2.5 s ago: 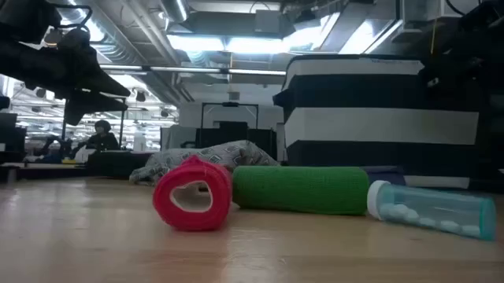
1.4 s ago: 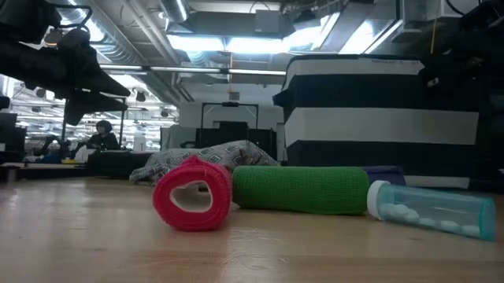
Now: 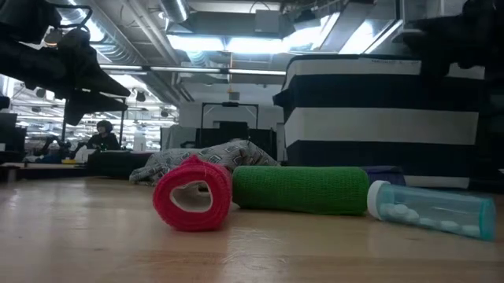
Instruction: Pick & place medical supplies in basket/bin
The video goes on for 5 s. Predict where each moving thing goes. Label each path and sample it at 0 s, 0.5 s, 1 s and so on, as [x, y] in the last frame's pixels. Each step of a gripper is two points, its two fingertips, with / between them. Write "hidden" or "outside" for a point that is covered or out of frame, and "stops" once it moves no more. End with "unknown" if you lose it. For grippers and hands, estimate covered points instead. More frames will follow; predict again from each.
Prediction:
red bandage roll: [193, 193] [193, 193] [193, 193] [193, 193] [193, 193] [193, 193] [193, 193] [193, 194] [192, 195] [192, 196] [186, 170]
robot's left gripper: [124, 112]/[128, 102] [124, 105]/[130, 96] [133, 67]/[136, 53] [139, 40]/[137, 22] [184, 4]/outside [231, 33]/[224, 28] [254, 79]/[234, 81] [251, 128]/[220, 129] [250, 168]/[215, 169] [219, 212]/[178, 206] [182, 217]/[164, 214]
robot's right gripper: [414, 35]/[400, 48] [410, 10]/[401, 30] [402, 24]/[395, 45] outside/[406, 19] outside outside outside outside outside outside outside

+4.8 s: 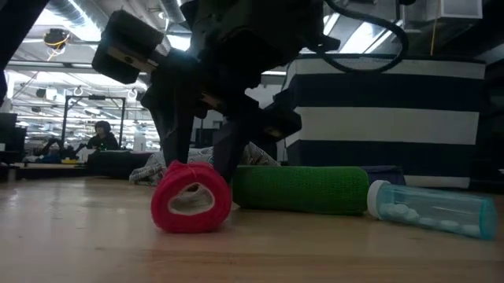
red bandage roll: [191, 197] [177, 130] [141, 57] [48, 19] hidden hidden hidden hidden hidden hidden hidden
robot's left gripper: [202, 221]/[166, 215] [174, 172]/[169, 170] [128, 55]/[126, 51] outside outside outside outside outside outside [250, 28]/[254, 10] [289, 79]/[297, 67]

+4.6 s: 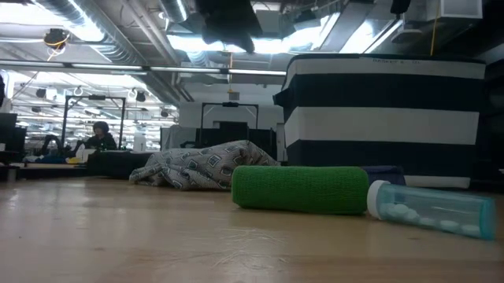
green bandage roll: [301, 189] [301, 189] [301, 189] [301, 189] [300, 180] [285, 154] hidden hidden hidden hidden hidden
robot's left gripper: [257, 48]/[262, 33] [297, 79]/[306, 67] [311, 97]/[318, 80] [297, 137]/[298, 118] [272, 214]/[277, 210] [242, 145]/[248, 140] [59, 14]/[71, 8] outside outside outside outside
robot's right gripper: outside outside outside outside outside outside outside outside outside/[356, 2] stops

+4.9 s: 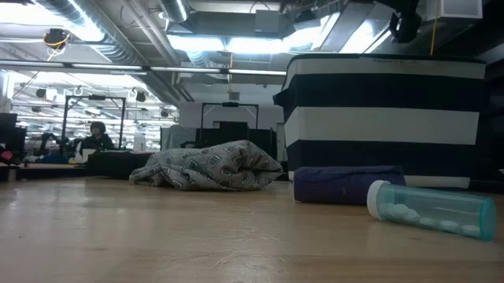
purple bandage roll: [349, 185] [349, 185] [349, 185] [349, 185] [349, 185] [349, 185] [349, 185] [350, 184] [345, 183] [343, 159] [264, 112]
robot's left gripper: outside [105, 18]/outside [265, 88]/[273, 77] [336, 113]/[341, 100] [345, 130]/[352, 118] [329, 142]/[337, 131] [326, 176]/[334, 173] [327, 176]/[337, 174] [314, 194]/[326, 194] [320, 182]/[328, 177] [232, 123]/[242, 118]

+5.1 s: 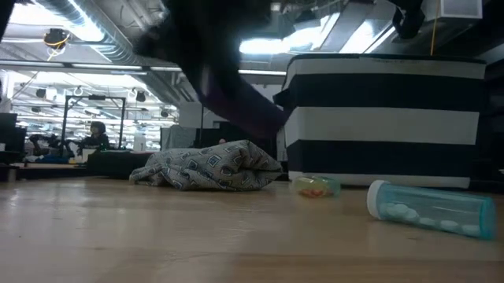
purple bandage roll: [244, 102] [24, 31] hidden hidden hidden hidden hidden hidden hidden hidden hidden
robot's left gripper: [216, 109]/[228, 103] outside outside outside outside outside outside [210, 38]/[226, 30] [225, 41]/[239, 34] stops
robot's right gripper: outside outside/[363, 5] outside/[361, 20] [361, 1]/[360, 22] [361, 1]/[360, 22] outside/[361, 9] [370, 20]/[369, 47] [350, 99]/[364, 113] [326, 146]/[343, 156] [314, 158]/[332, 166] [312, 183]/[330, 189]

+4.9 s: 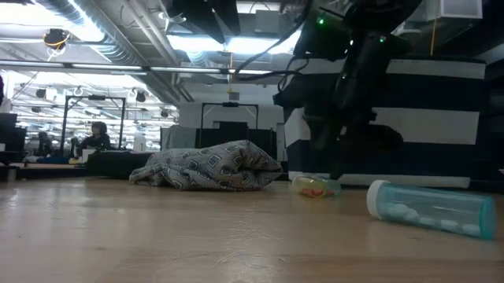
teal bottle with red pills: [324, 186] [332, 186] [332, 186] [343, 148] [479, 73] hidden hidden hidden hidden hidden hidden
robot's left gripper: [225, 41]/[239, 34] [225, 41]/[239, 34] [225, 41]/[239, 34] [225, 40]/[239, 34] [224, 41]/[239, 35] [224, 41]/[239, 35] [224, 41]/[239, 35] [224, 41]/[240, 35] [224, 42]/[240, 35] [209, 47]/[223, 42] [181, 36]/[192, 21]
robot's right gripper: [312, 179]/[329, 186] [316, 194]/[334, 199] [323, 196]/[333, 199] [336, 161]/[347, 168] [487, 83]/[491, 94] outside outside outside [421, 20]/[425, 58] [380, 88]/[394, 120] [376, 133]/[393, 155]

